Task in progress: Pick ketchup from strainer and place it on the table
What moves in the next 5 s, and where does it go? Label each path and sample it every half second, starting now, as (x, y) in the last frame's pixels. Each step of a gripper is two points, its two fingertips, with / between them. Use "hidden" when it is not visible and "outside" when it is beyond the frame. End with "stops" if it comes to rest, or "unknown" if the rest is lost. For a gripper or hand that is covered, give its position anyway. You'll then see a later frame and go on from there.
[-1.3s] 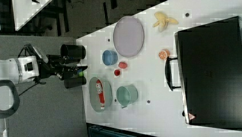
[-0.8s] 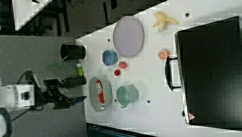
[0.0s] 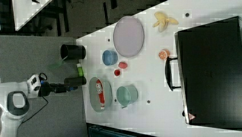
red plush ketchup bottle: (100, 93) (100, 93) (100, 93) (100, 93) (99, 93) (98, 93) (99, 88) (109, 78) (119, 69) (130, 72) (141, 77)
robot gripper: (70, 87)/(78, 88) (77, 89)/(82, 88) (87, 91)/(90, 89) (101, 93)/(101, 91) (103, 93)/(102, 91) (102, 92)/(102, 90) (104, 88)/(103, 86) (114, 81)/(112, 77) (124, 73)/(121, 68) (134, 76)/(131, 71) (145, 82)/(141, 76)

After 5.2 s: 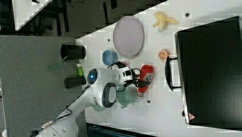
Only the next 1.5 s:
robot gripper: (149, 84)/(146, 78) (117, 77)/(117, 80) (84, 70)/(88, 82) (66, 66)/(72, 83)

